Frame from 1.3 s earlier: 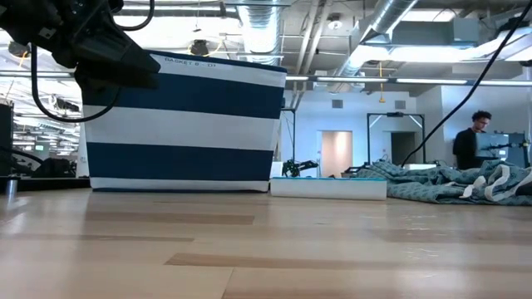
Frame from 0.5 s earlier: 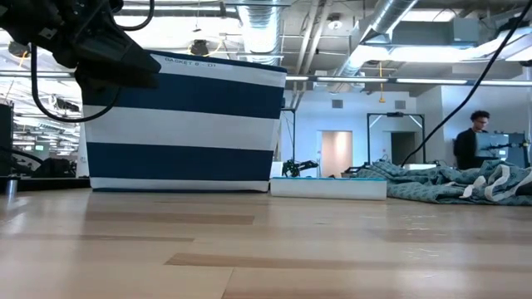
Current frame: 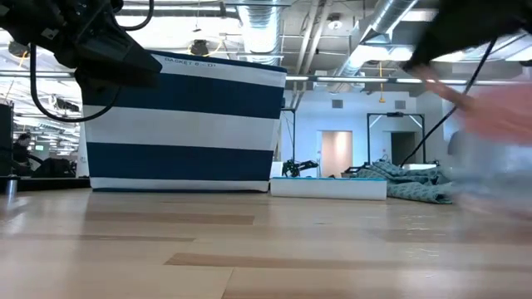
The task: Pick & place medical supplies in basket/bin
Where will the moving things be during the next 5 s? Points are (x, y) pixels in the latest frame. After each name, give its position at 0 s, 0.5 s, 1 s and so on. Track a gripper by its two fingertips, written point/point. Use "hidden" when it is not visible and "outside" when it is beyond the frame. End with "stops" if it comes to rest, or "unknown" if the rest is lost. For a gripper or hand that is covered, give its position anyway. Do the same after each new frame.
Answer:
robot's right gripper: (402, 70)/(402, 71) outside outside (251, 53)/(251, 53) (253, 69)/(255, 69) (250, 72)/(255, 73) (252, 58)/(259, 58) (312, 83)/(320, 79) (342, 149)/(349, 141) (329, 151)/(331, 149) (340, 168)/(340, 168)

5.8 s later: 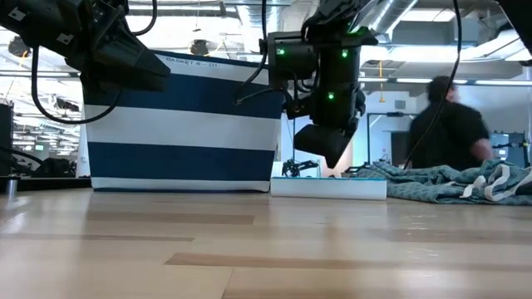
white and blue pill organizer: (328, 189) (328, 189) (326, 189) (324, 193) (327, 200) (327, 200) (332, 199) (360, 199) (396, 199) stops
robot's left gripper: (168, 86)/(170, 74) (168, 86)/(170, 74) (168, 86)/(170, 74) (168, 86)/(171, 73) (166, 88)/(168, 72) (173, 85)/(178, 73) (211, 87)/(213, 78) (272, 109)/(272, 109) (275, 142)/(275, 142) (318, 140)/(318, 140) (312, 157)/(312, 157)
robot's right gripper: (331, 167)/(331, 167) (319, 172)/(319, 172) (326, 183)/(326, 183) (314, 184)/(314, 184) (338, 170)/(338, 170) (400, 161)/(400, 161) (414, 176)/(414, 176) (460, 180)/(460, 180) (490, 173)/(490, 173) (456, 98)/(456, 98) (441, 161)/(441, 161)

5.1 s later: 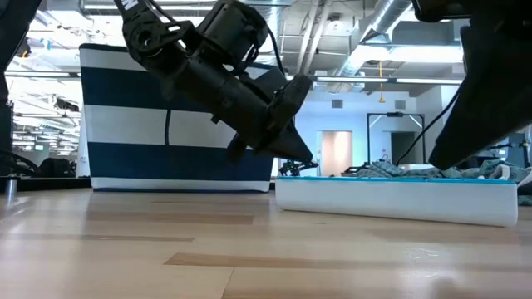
white and blue pill organizer: (396, 199) (396, 199) (400, 197) (403, 193) (403, 200) (401, 209) (431, 214) (442, 215) stops
robot's left gripper: (312, 158)/(312, 158) (312, 163)/(312, 163) (311, 178)/(311, 178) (326, 186)/(326, 186) (323, 204)/(323, 204) (320, 212)/(320, 212) (344, 185)/(344, 185) (333, 179)/(333, 179) (370, 123)/(370, 123) (373, 115)/(373, 115) (367, 126)/(367, 126)
robot's right gripper: (441, 163)/(441, 163) (456, 169)/(456, 169) (495, 180)/(495, 180) (515, 187)/(515, 187) (487, 183)/(487, 183) (430, 169)/(430, 169) (434, 170)/(434, 170) outside outside outside (455, 55)/(455, 55)

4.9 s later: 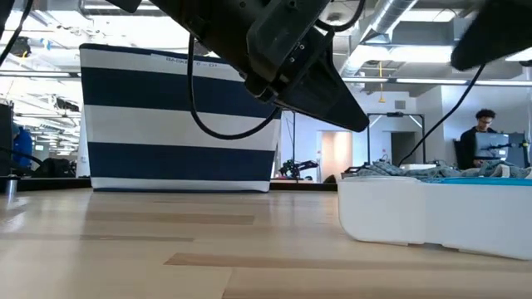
white and blue pill organizer: (442, 215) (442, 215) (442, 215) (442, 215) (442, 215) (442, 215) (430, 215) (401, 213) (377, 208) (379, 209) (394, 211)
robot's left gripper: (367, 126)/(367, 126) (390, 84)/(390, 84) (380, 88)/(380, 88) (368, 106)/(368, 106) (370, 98)/(370, 98) (364, 106)/(364, 106) (327, 134)/(327, 134) (291, 181)/(291, 181) (320, 173)/(320, 173) (337, 131)/(337, 131) (349, 135)/(349, 135)
robot's right gripper: (460, 63)/(460, 63) outside (518, 73)/(518, 73) (515, 95)/(515, 95) (518, 125)/(519, 127) (516, 149)/outside (470, 179)/(504, 208) (437, 185)/(467, 216) (422, 187)/(450, 212) (426, 180)/(450, 207) (431, 174)/(452, 202)

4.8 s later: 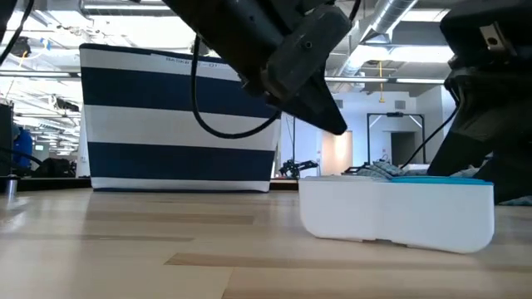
white and blue pill organizer: (396, 212) (391, 211) (390, 213) (364, 213) (356, 213) (358, 202) (392, 184) (419, 175) (427, 171) hidden hidden
robot's left gripper: (343, 131)/(343, 131) (349, 135)/(349, 135) (336, 158)/(336, 158) (339, 157)/(339, 157) (311, 179)/(311, 179) (307, 185)/(307, 185) (312, 200)/(312, 200) (321, 189)/(321, 189) (323, 184)/(323, 184) (251, 93)/(251, 93) outside
robot's right gripper: (433, 176)/(454, 204) (433, 174)/(455, 203) (433, 180)/(461, 213) (411, 181)/(446, 220) (400, 175)/(436, 216) (382, 165)/(419, 206) (340, 143)/(370, 183) (348, 161)/(375, 194) (354, 160)/(371, 183) (310, 100)/(321, 124) outside/(273, 7)

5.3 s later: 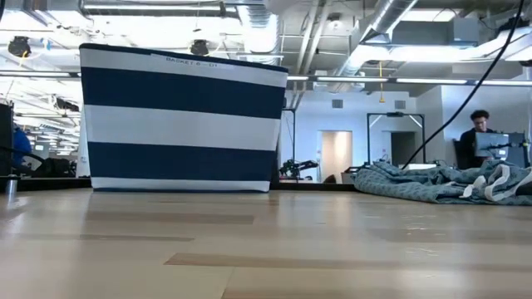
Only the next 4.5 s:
robot's right gripper: outside (250, 15)/(258, 22) (203, 77)/(215, 80) (196, 69)/(211, 71) outside outside outside outside/(435, 13) outside/(445, 22) outside

